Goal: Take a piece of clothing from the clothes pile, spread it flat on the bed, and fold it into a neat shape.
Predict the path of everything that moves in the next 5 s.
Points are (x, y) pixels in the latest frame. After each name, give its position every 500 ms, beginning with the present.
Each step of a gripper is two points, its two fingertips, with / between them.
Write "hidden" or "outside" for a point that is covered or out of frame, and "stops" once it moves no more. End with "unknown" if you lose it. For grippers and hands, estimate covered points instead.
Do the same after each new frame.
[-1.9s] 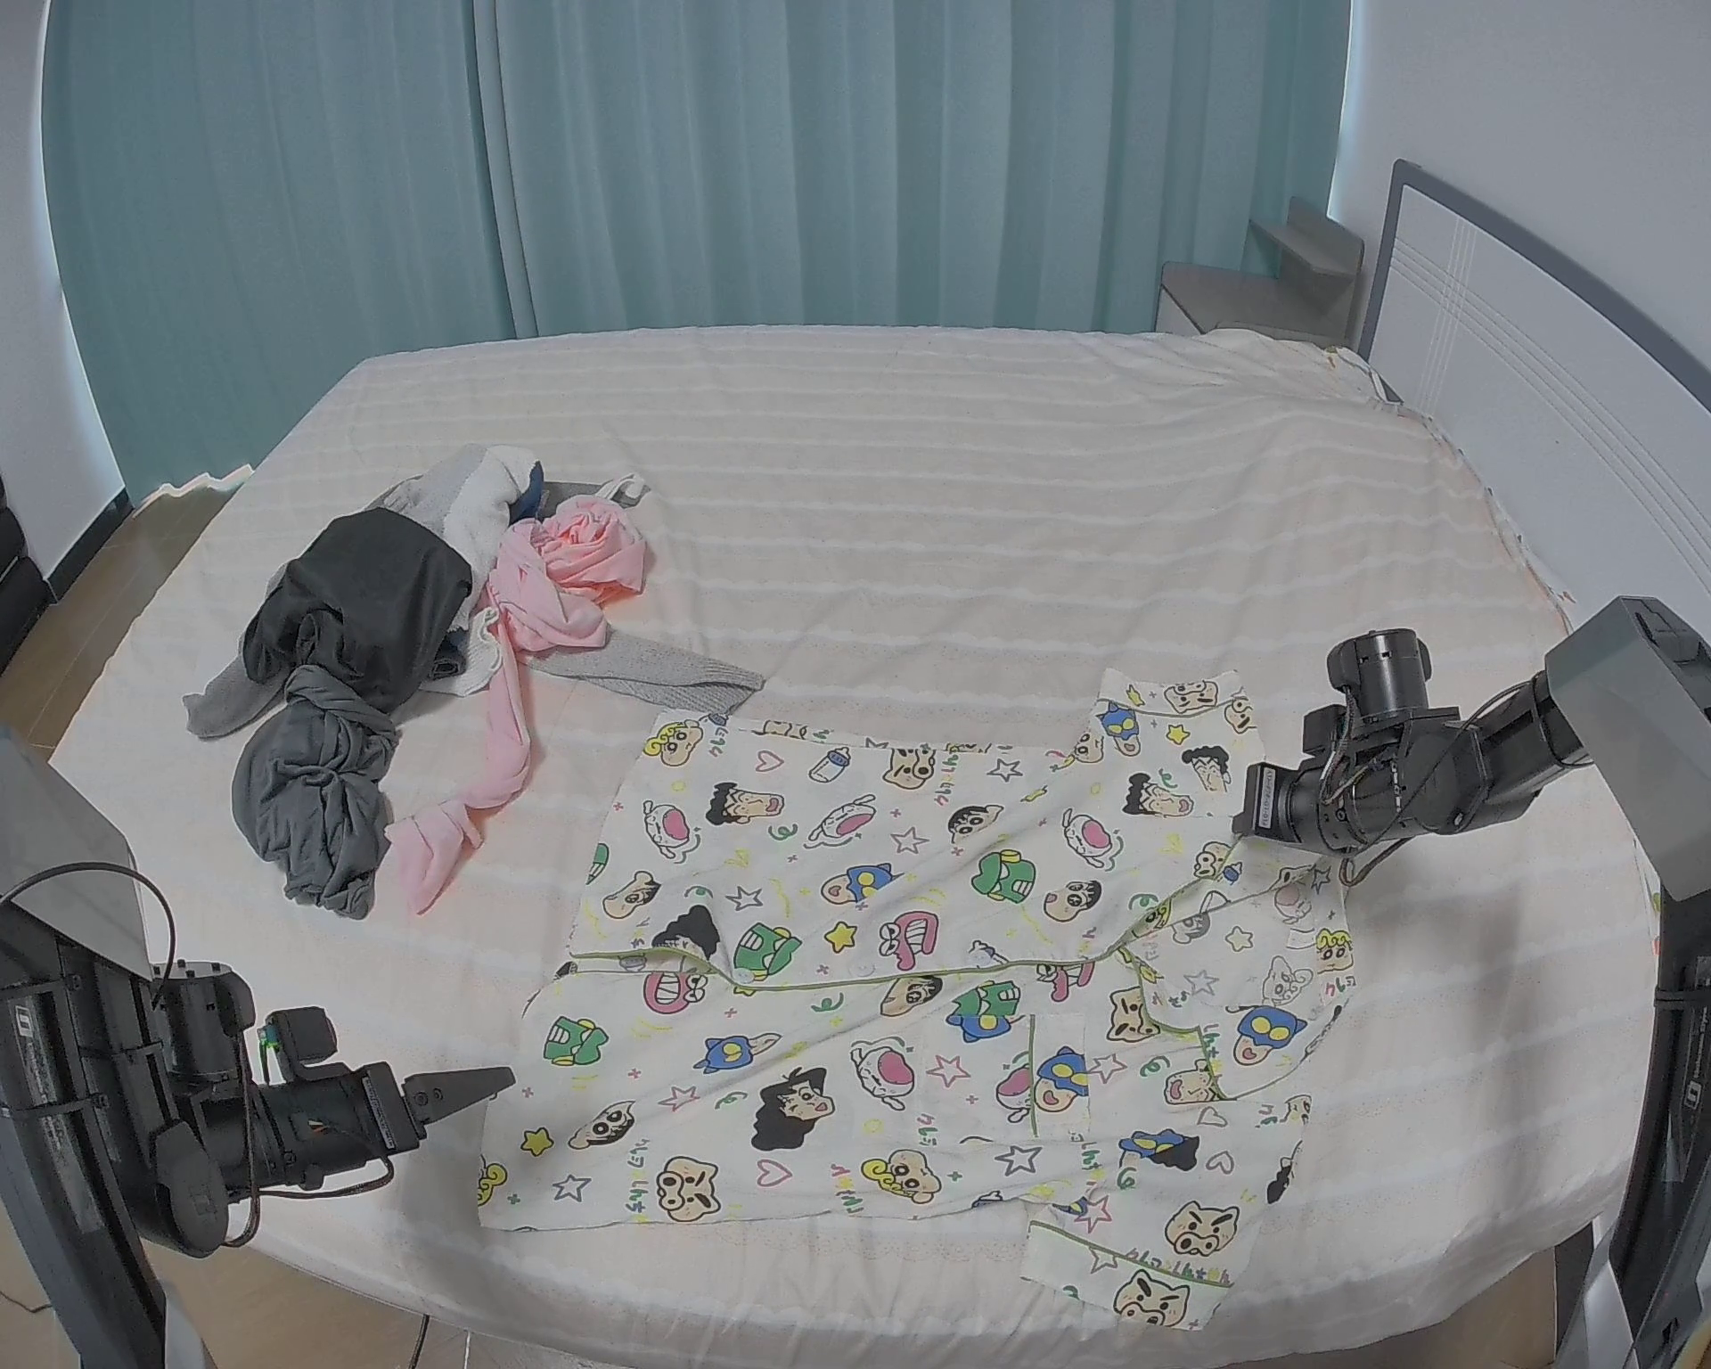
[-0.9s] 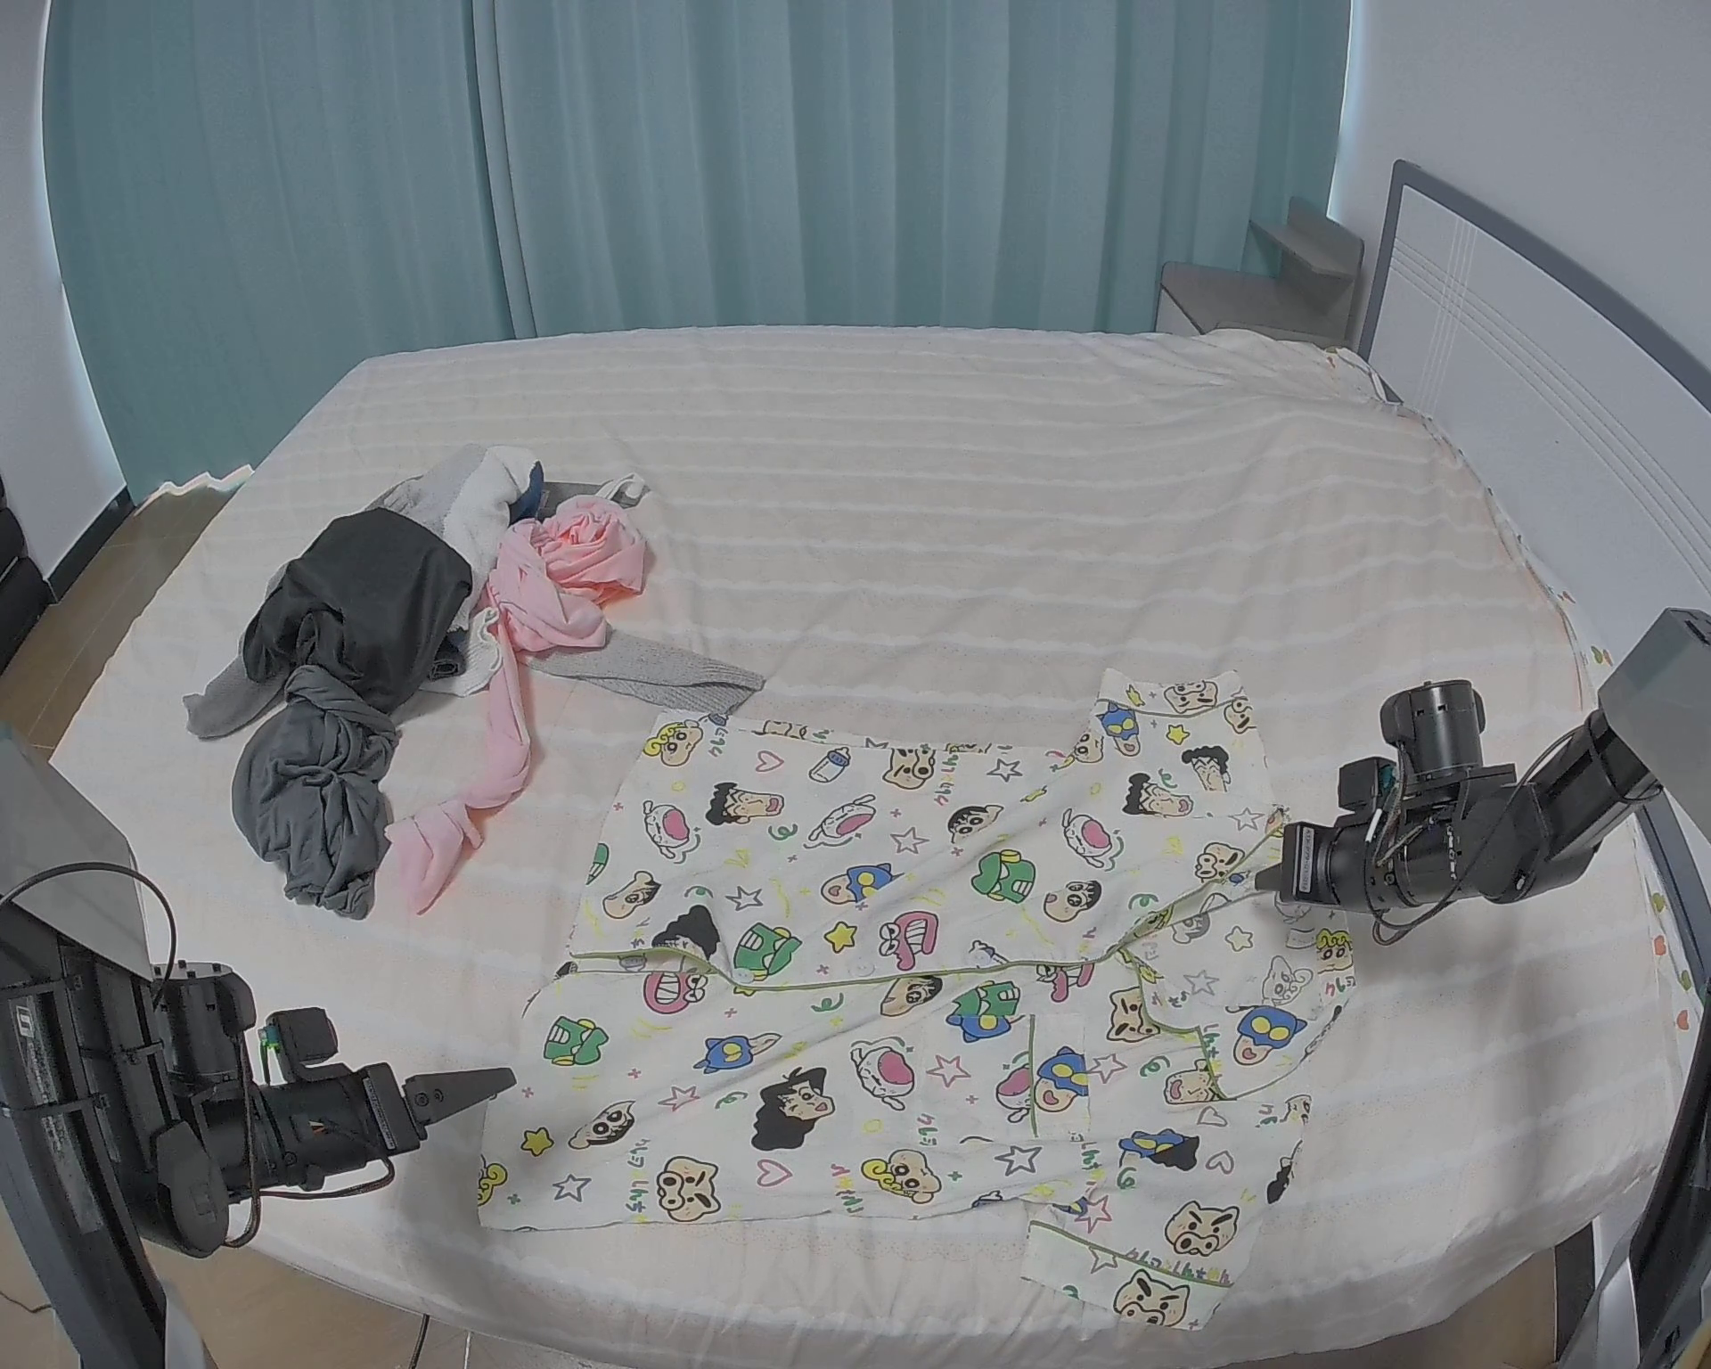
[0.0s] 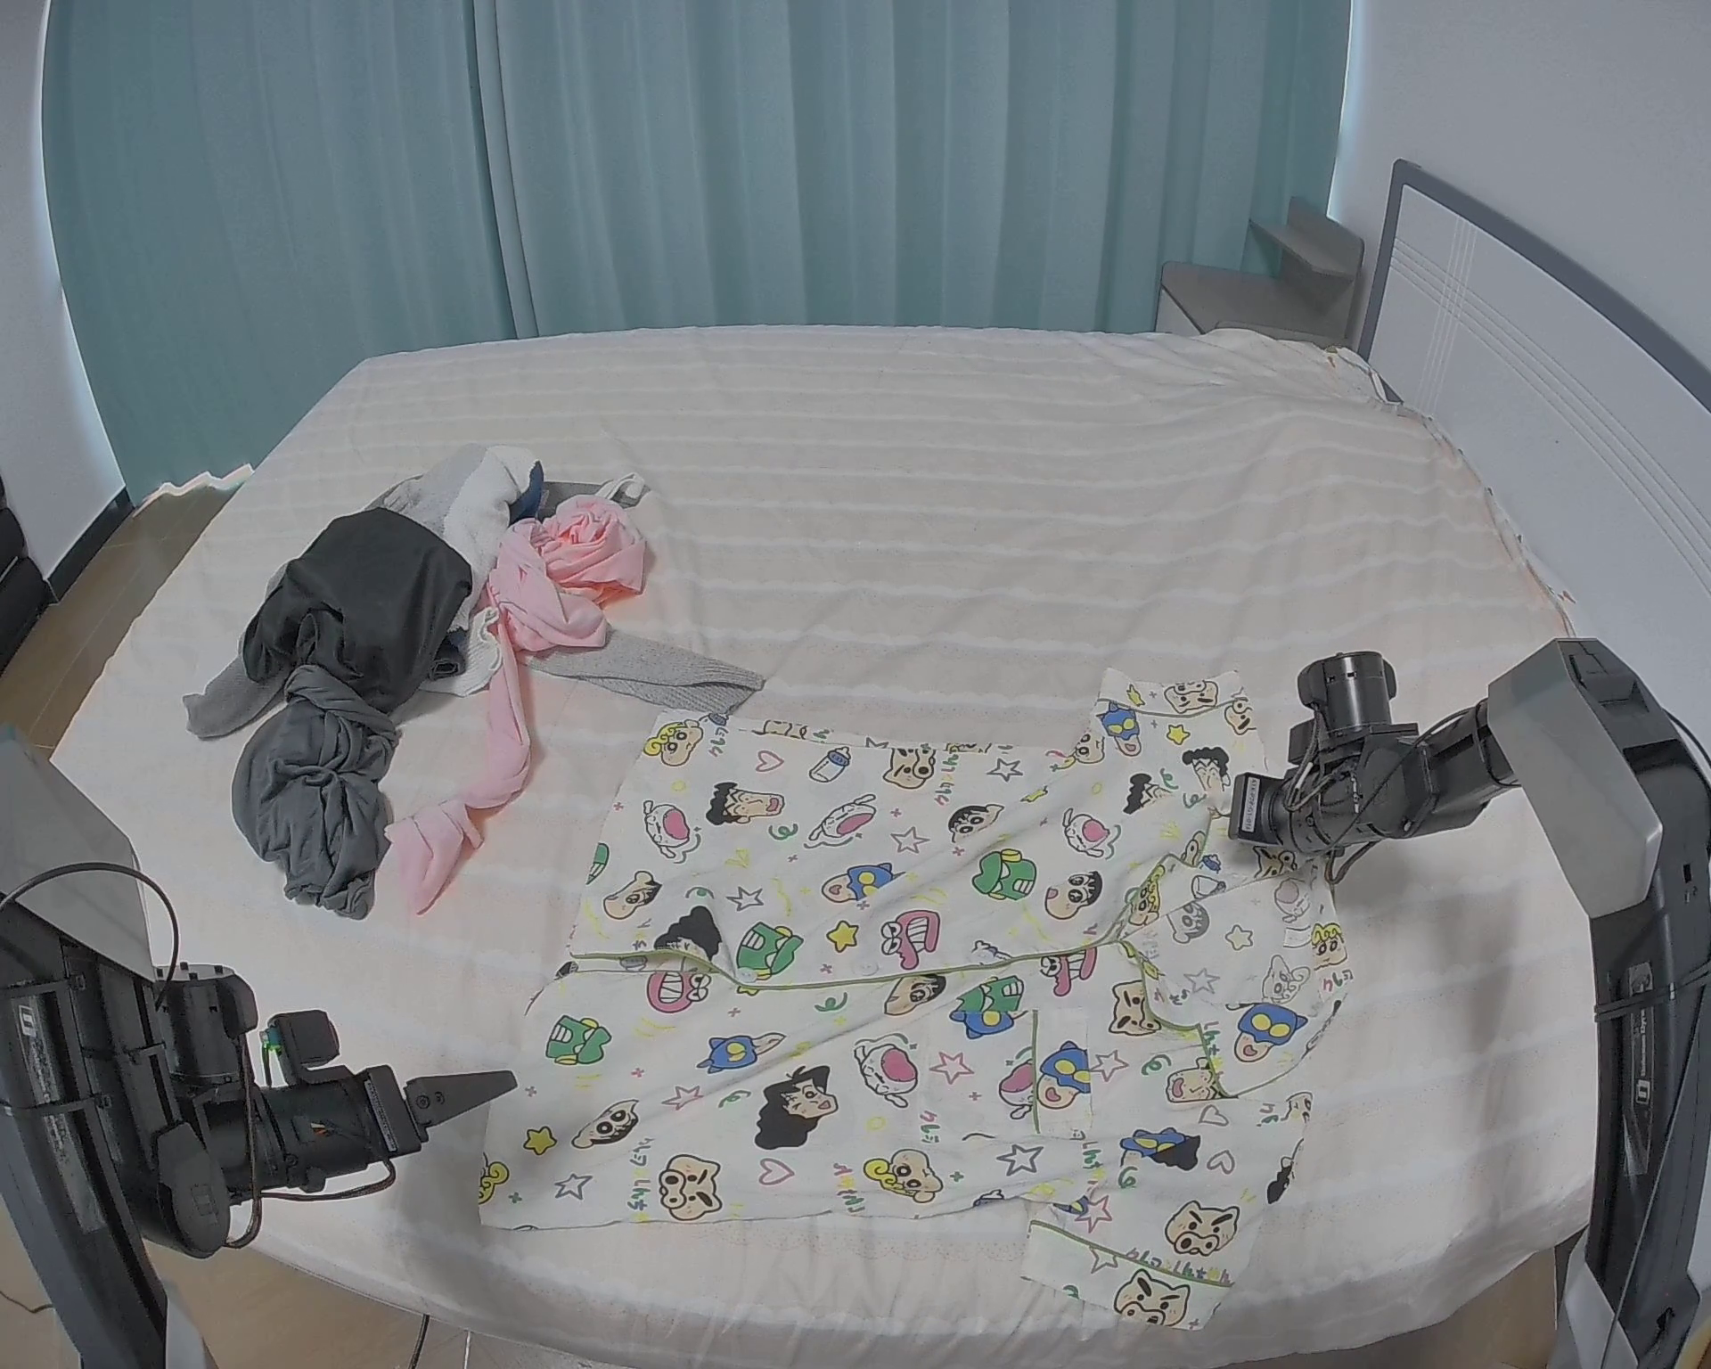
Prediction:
white cartoon-print pajama shirt: (944, 984) (944, 984) (944, 984) (944, 980) (944, 940) (944, 913) stops
robot's left gripper: (442, 1103)/(502, 1080) (440, 1099)/(500, 1076) (434, 1078)/(495, 1057) (436, 1075)/(498, 1055) (445, 1087)/(510, 1068) (466, 1116)/(537, 1098) (471, 1124)/(543, 1106) (470, 1124)/(542, 1106) (468, 1123)/(542, 1105) (522, 1150)/(607, 1134) (496, 1110)/(600, 1090)
robot's right gripper: (1239, 812)/(1242, 813) (1257, 802)/(1261, 803) (1290, 878)/(1294, 879) (1272, 998)/(1357, 998) (1269, 1070)/(1358, 1060) (1244, 1064)/(1332, 1056) (1175, 1091)/(1264, 1080) (1121, 1102)/(1214, 1099) (1194, 1107)/(1198, 1106) (1242, 1118)/(1245, 1117) (1250, 1118)/(1254, 1117)

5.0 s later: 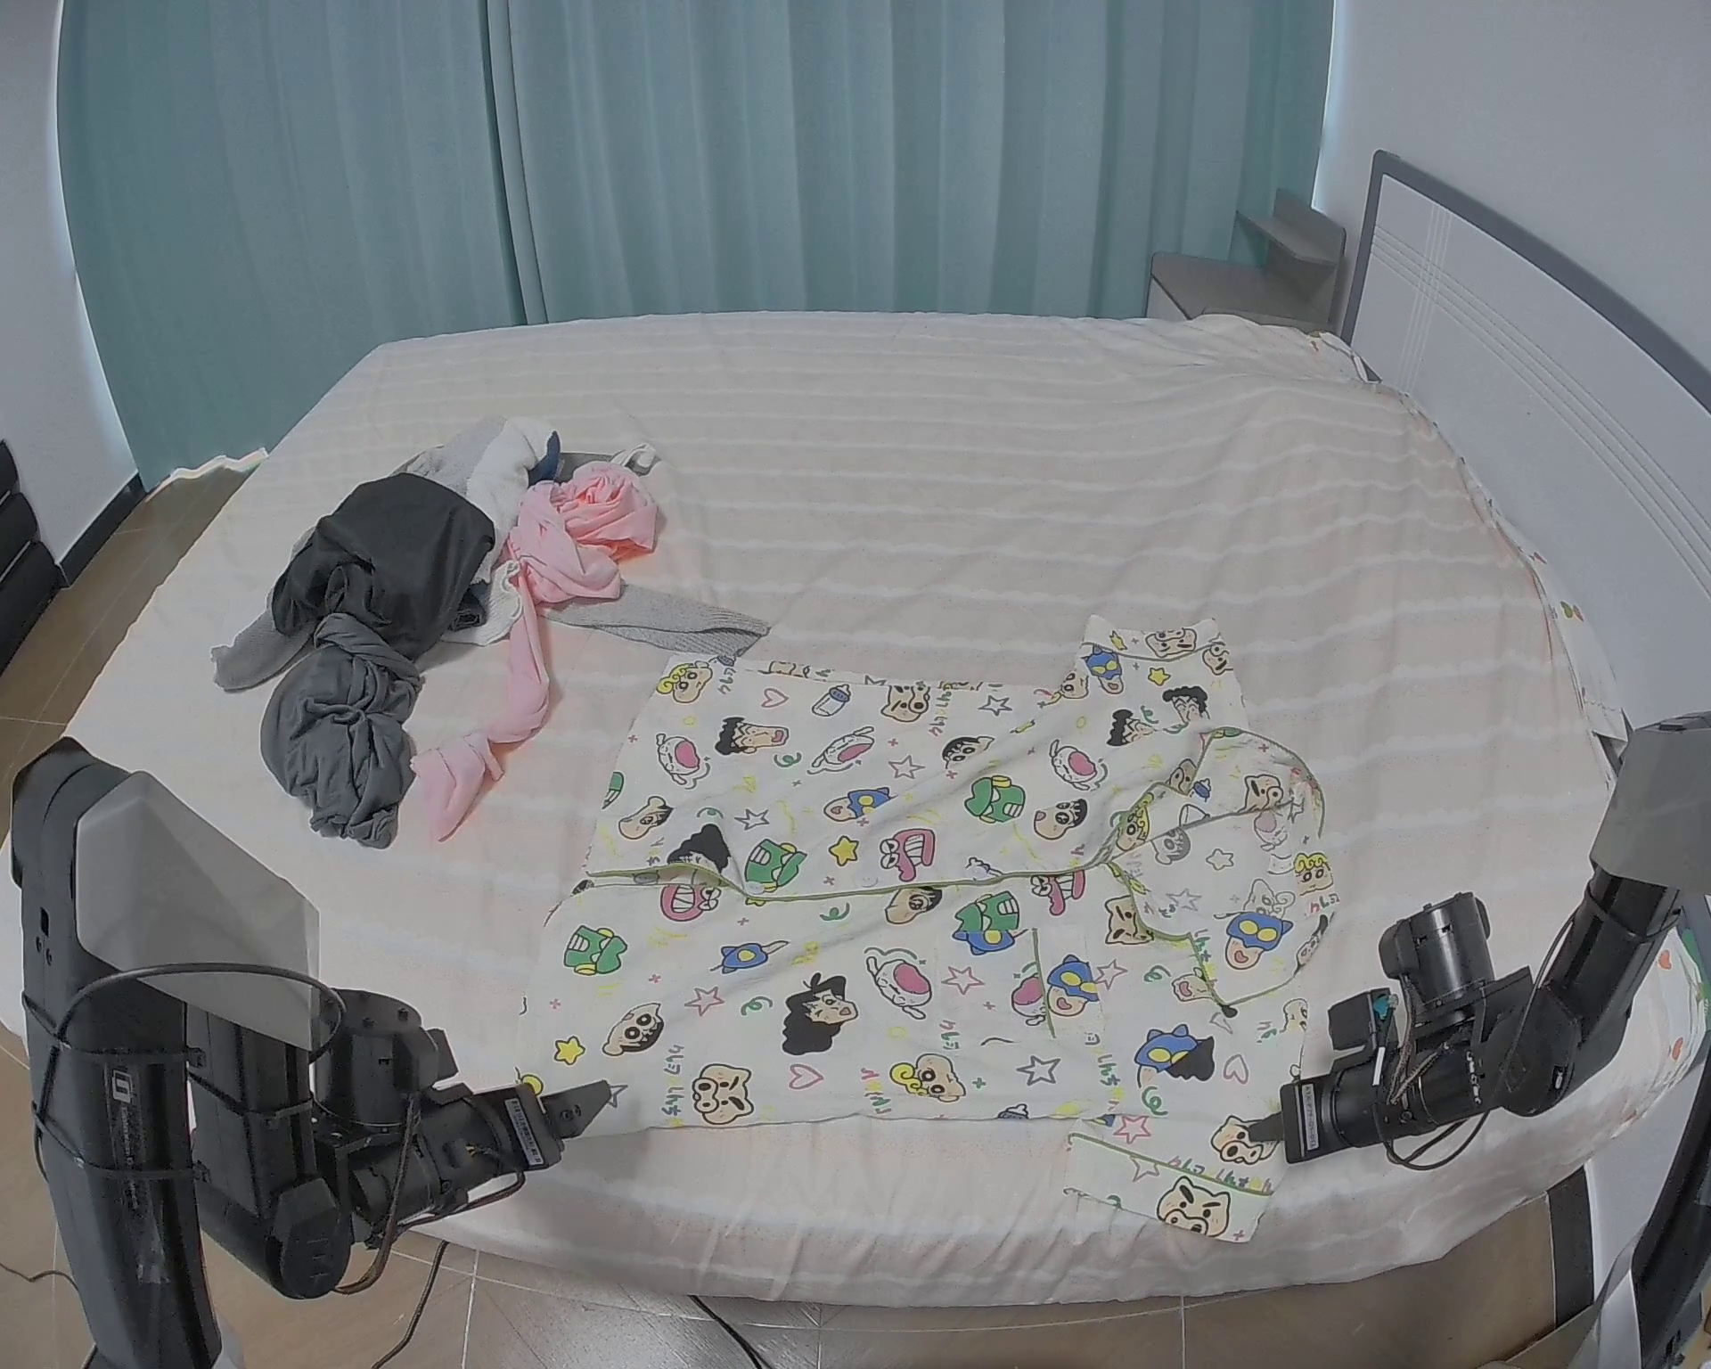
robot's left gripper: (496, 1110)/(600, 1090) (517, 1079)/(623, 1058) (511, 1073)/(620, 1062) (558, 1063)/(606, 1058) (569, 1092)/(574, 1091) (533, 1088)/(538, 1088) (527, 1107)/(531, 1106) (528, 1104)/(533, 1103) (539, 1105)/(544, 1104) (544, 1094)/(549, 1093) (552, 1120)/(557, 1120)
robot's right gripper: (1250, 1118)/(1254, 1117) (1251, 1110)/(1255, 1109) (1249, 1106)/(1252, 1105) (1248, 1108)/(1252, 1108) (1254, 1106)/(1258, 1105) (1281, 1133)/(1284, 1132) (1288, 1150)/(1292, 1148) (1240, 1149)/(1324, 1125) (1193, 1147)/(1283, 1114) (1131, 1138)/(1220, 1117) (1193, 1149)/(1197, 1148)

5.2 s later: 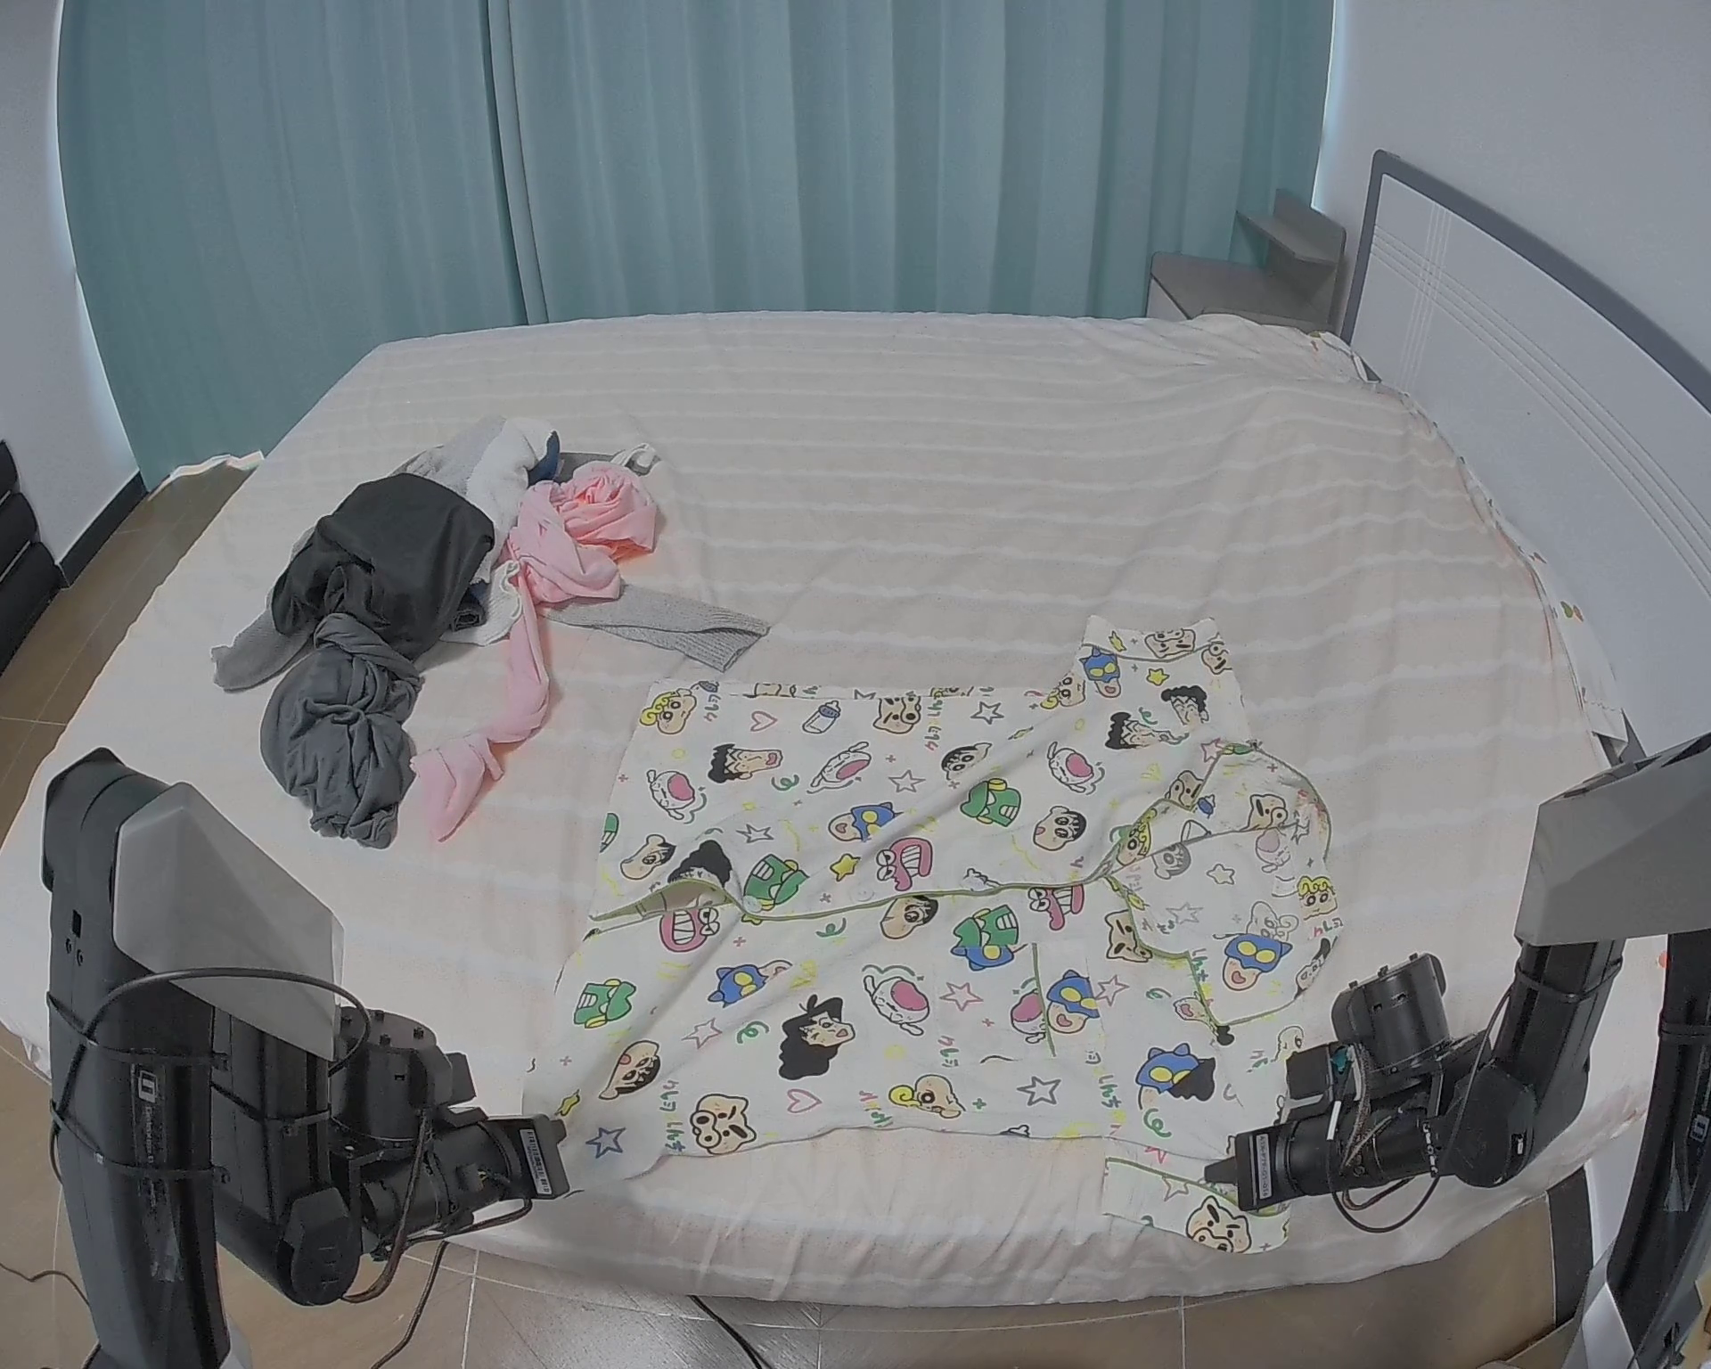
white cartoon-print pajama shirt: (954, 928) (954, 947) (957, 954) (960, 939) (967, 909) (971, 880) (973, 866) stops
robot's left gripper: (552, 1126)/(556, 1126) (537, 1142)/(542, 1141) (538, 1154)/(543, 1154) (540, 1088)/(545, 1087) (556, 987)/(561, 986) (575, 916)/(580, 915) (596, 885)/(601, 883) (551, 903)/(655, 868) (501, 873)/(597, 823) (510, 910)/(606, 860) (562, 910)/(676, 885)
robot's right gripper: (1207, 1159)/(1211, 1158) (1226, 1197)/(1229, 1195) (1234, 1219)/(1237, 1217) (1229, 1159)/(1232, 1157) (1233, 1023)/(1237, 1023) (1227, 937)/(1231, 937) (1223, 909)/(1226, 909) (1196, 898)/(1265, 903) (1221, 885)/(1300, 897) (1271, 875)/(1349, 891) (1292, 925)/(1372, 929)

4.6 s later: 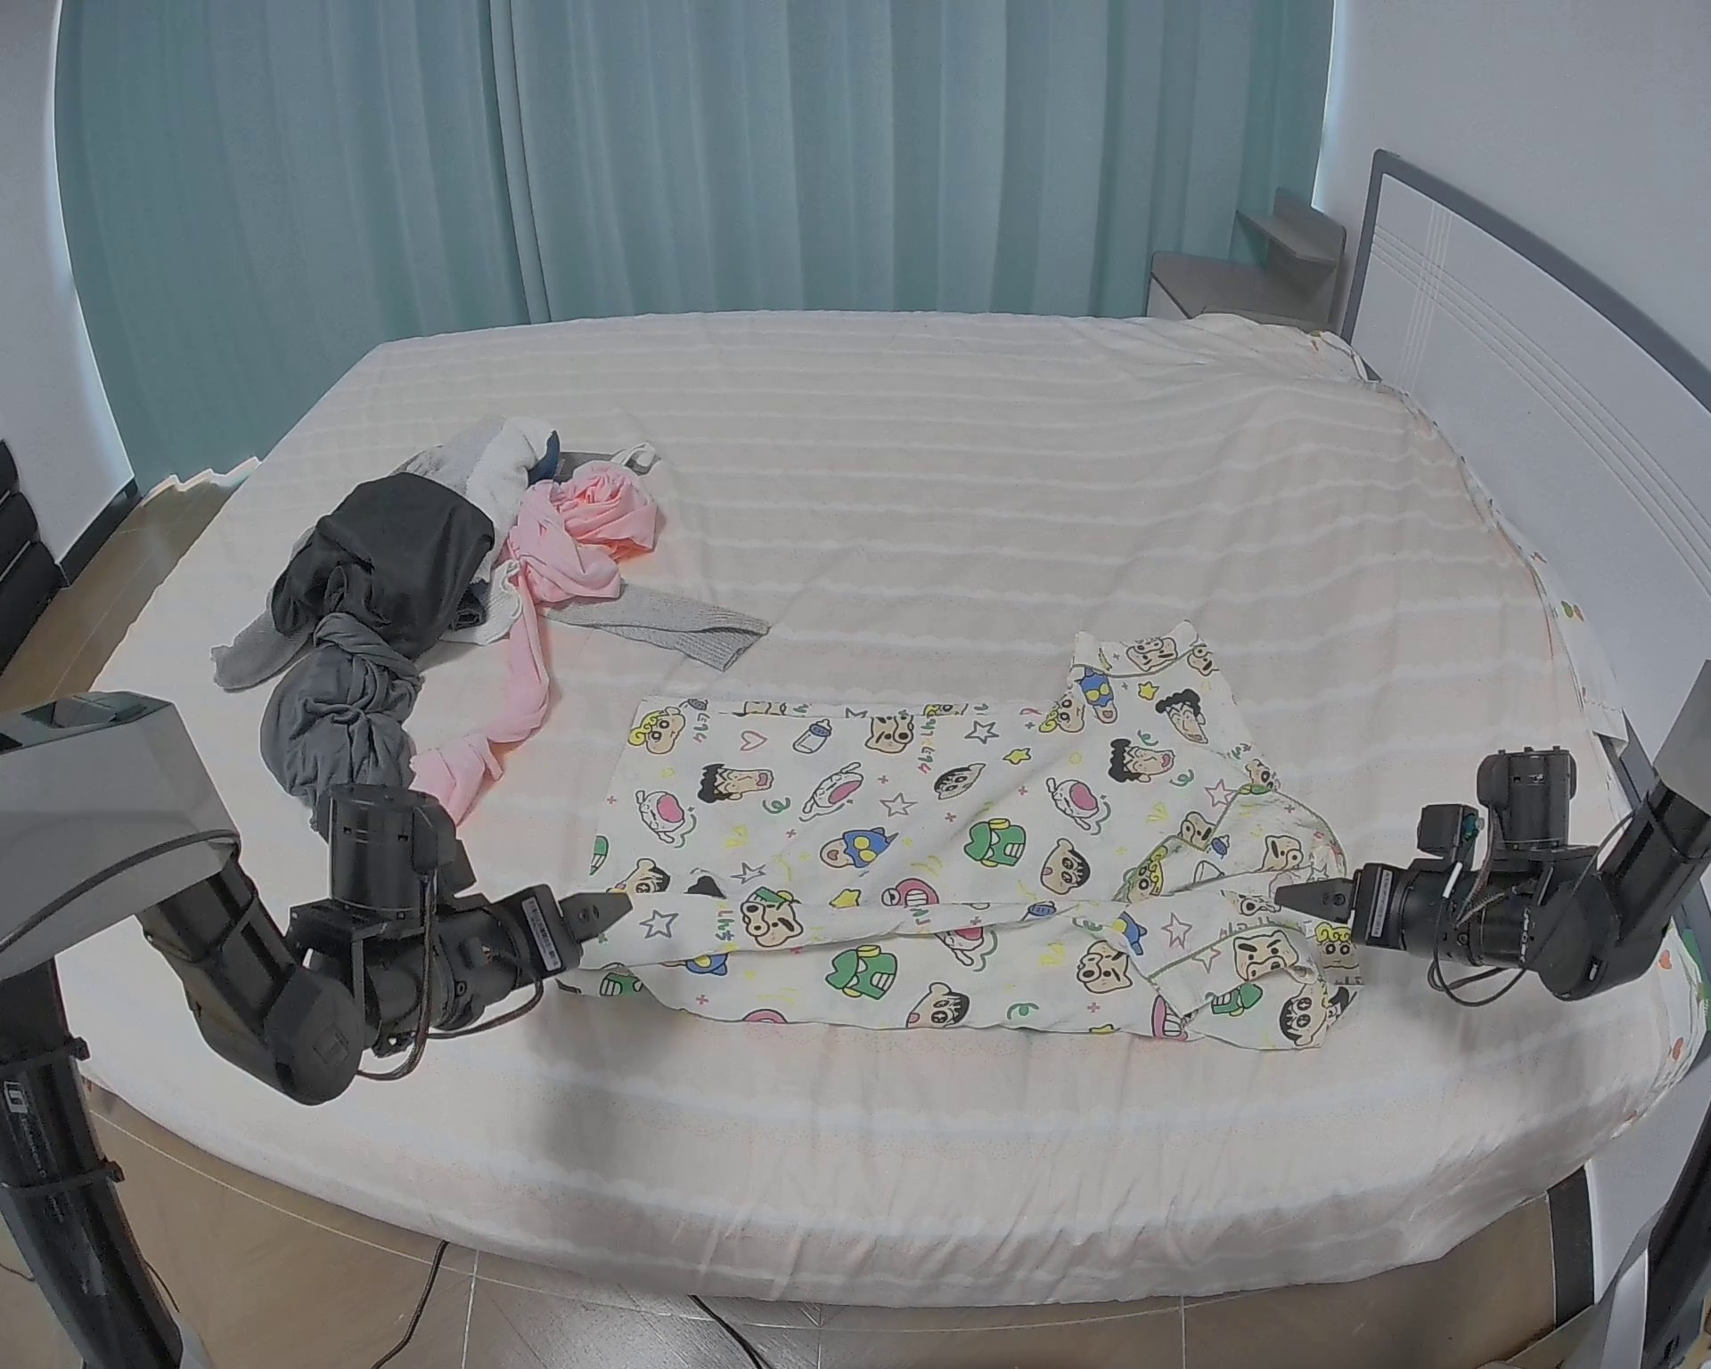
robot's left gripper: (517, 941)/(618, 898) (585, 894)/(703, 870) (690, 903)/(816, 893) (720, 931)/(848, 921) (728, 959)/(856, 953) (690, 918)/(818, 910) (645, 830)/(772, 826) (615, 812)/(743, 795) (711, 901)/(843, 880) (791, 951)/(917, 925) (762, 916)/(881, 885)
robot's right gripper: (1277, 880)/(1355, 895) (1300, 930)/(1380, 931) (1323, 938)/(1402, 933) (1324, 933)/(1403, 928) (1323, 935)/(1402, 929) (1322, 939)/(1400, 934) stops

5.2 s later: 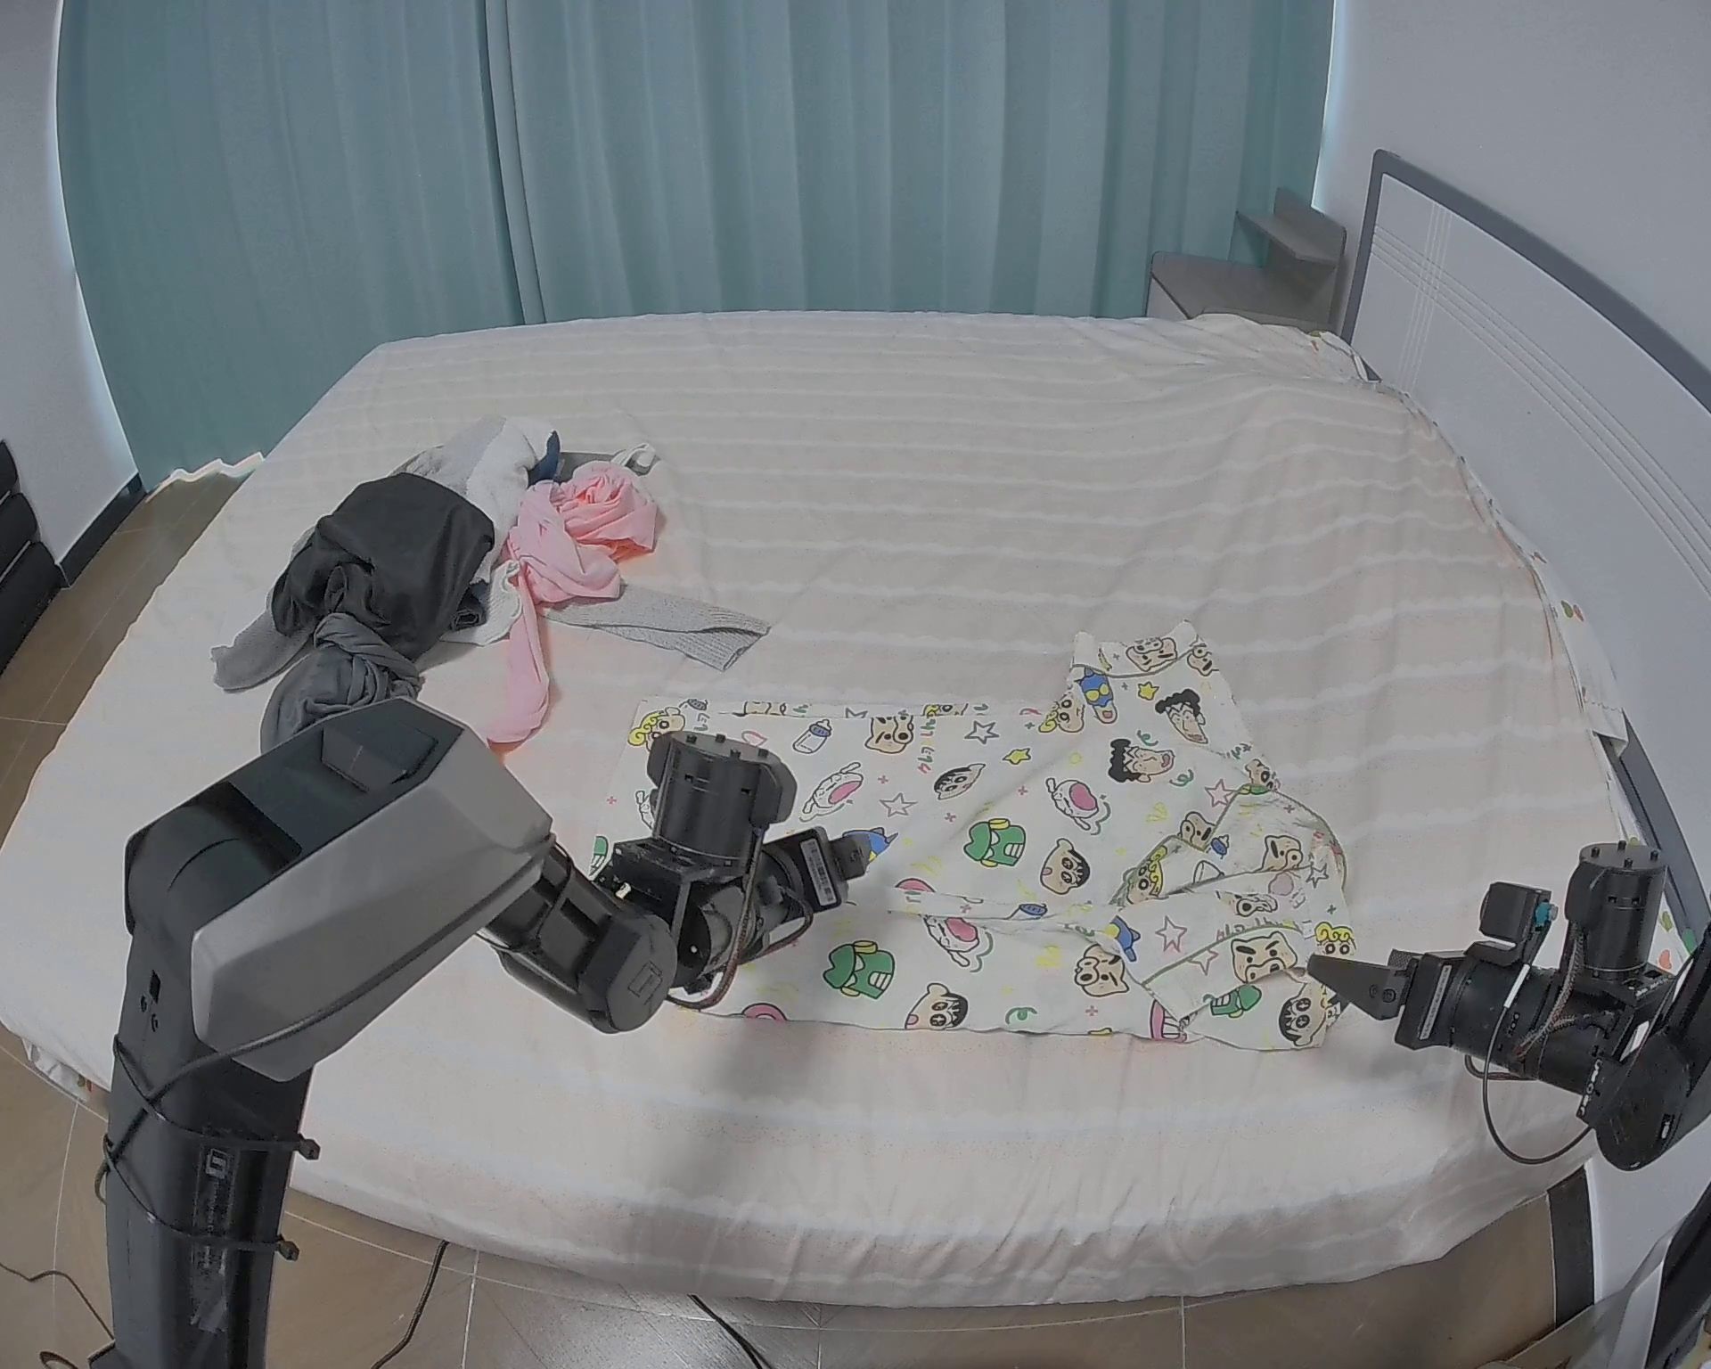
robot's left gripper: (737, 873)/(852, 837) (672, 838)/(788, 812) (626, 865)/(744, 847) (555, 965)/(673, 931) (542, 1034)/(630, 984) (541, 1113)/(627, 1063) (538, 1114)/(623, 1064) stops
robot's right gripper: (1315, 946)/(1393, 944) (1313, 951)/(1391, 949) (1313, 952)/(1391, 950) (1273, 978)/(1356, 970) (1150, 1004)/(1251, 989) (1065, 964)/(1181, 930) (1093, 961)/(1206, 898) (1080, 976)/(1192, 909) (1085, 966)/(1187, 907) (1142, 928)/(1148, 924) (1127, 905)/(1134, 902)

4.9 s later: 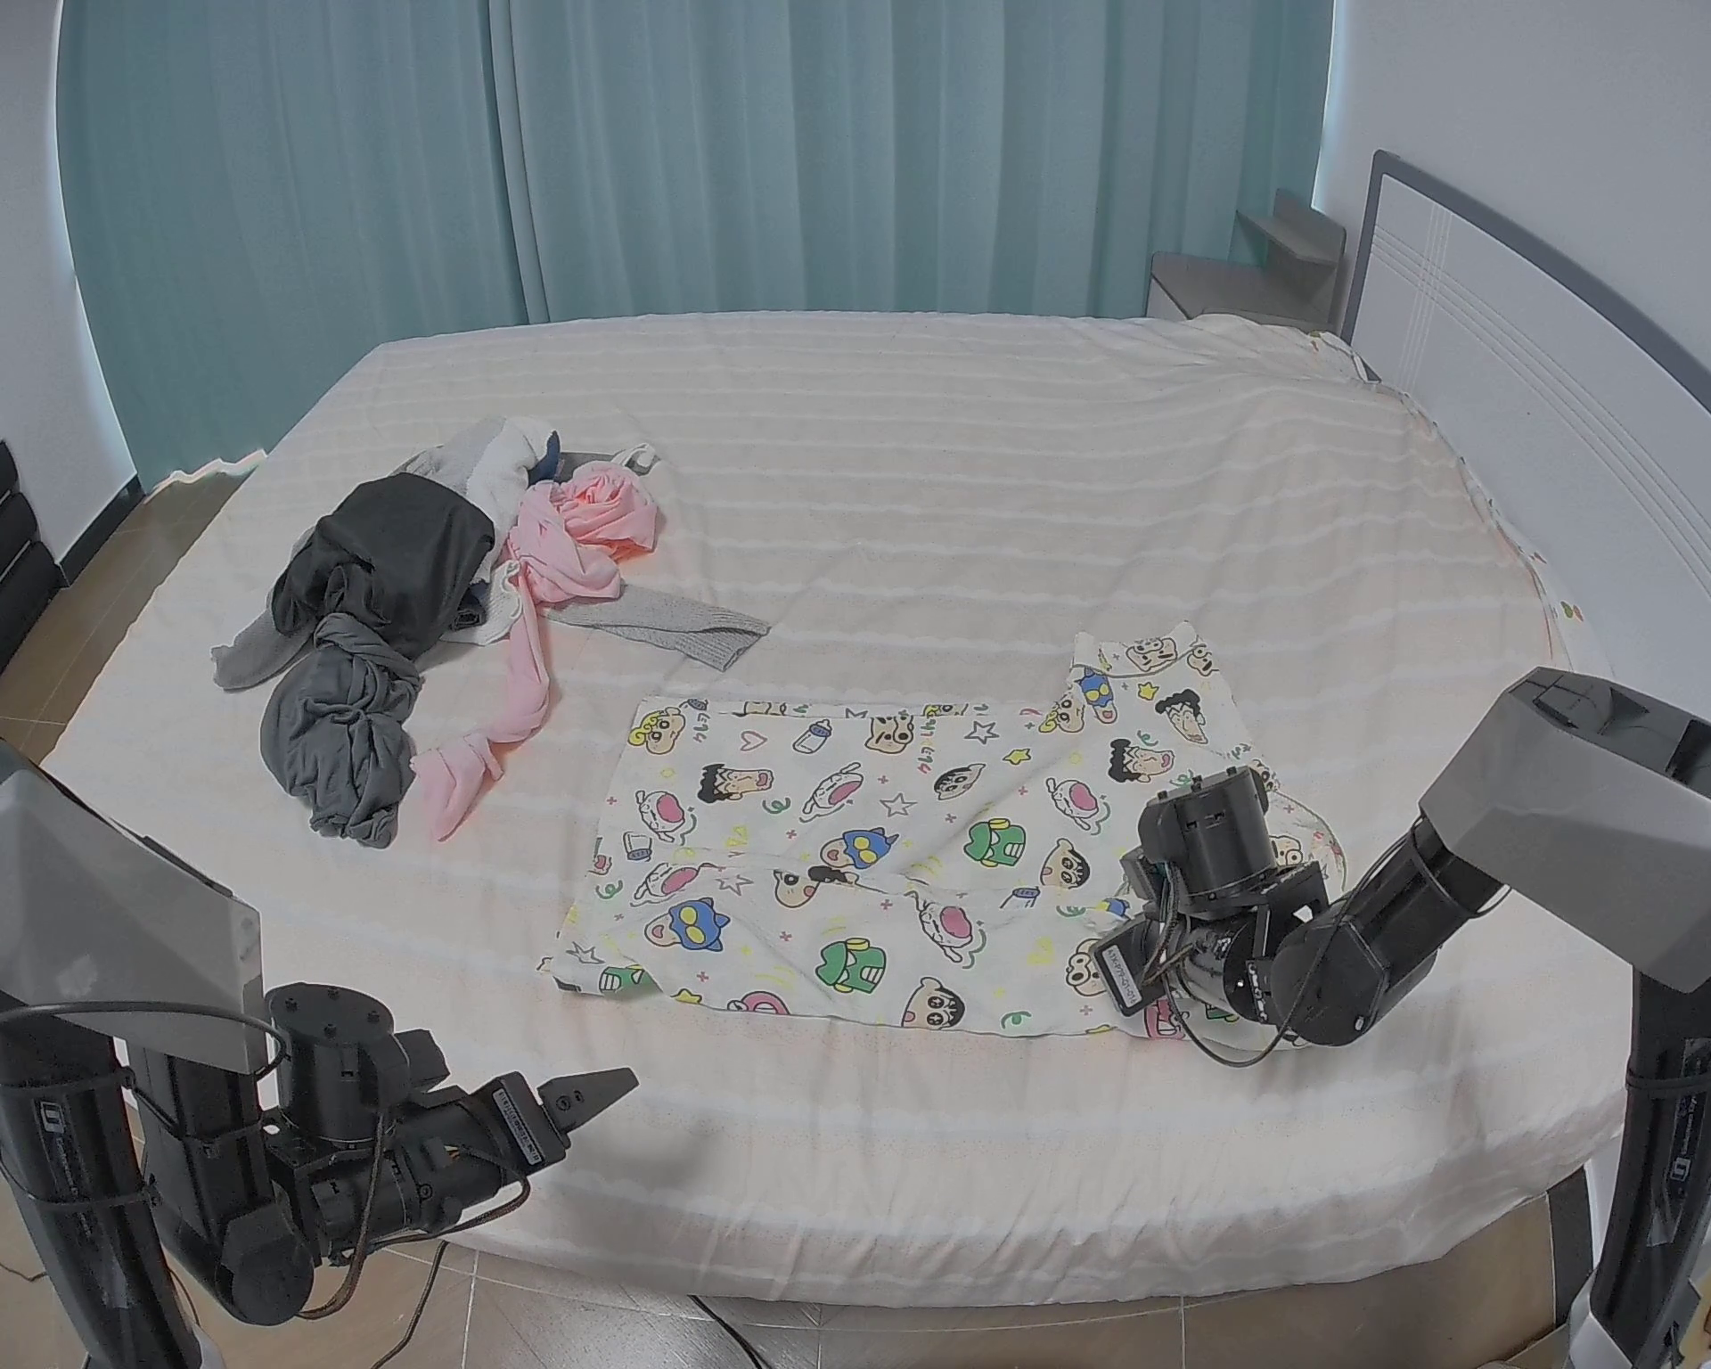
robot's right gripper: (1129, 911)/(1136, 907) (1116, 906)/(1123, 903) (1083, 908)/(1090, 907) (1089, 914)/(1096, 912) (1038, 923)/(1162, 906) (1159, 942)/(1273, 936) (1202, 949)/(1308, 944) (1184, 965)/(1290, 961) (1171, 968)/(1276, 964) (1212, 966)/(1229, 966) (1227, 963)/(1232, 963)

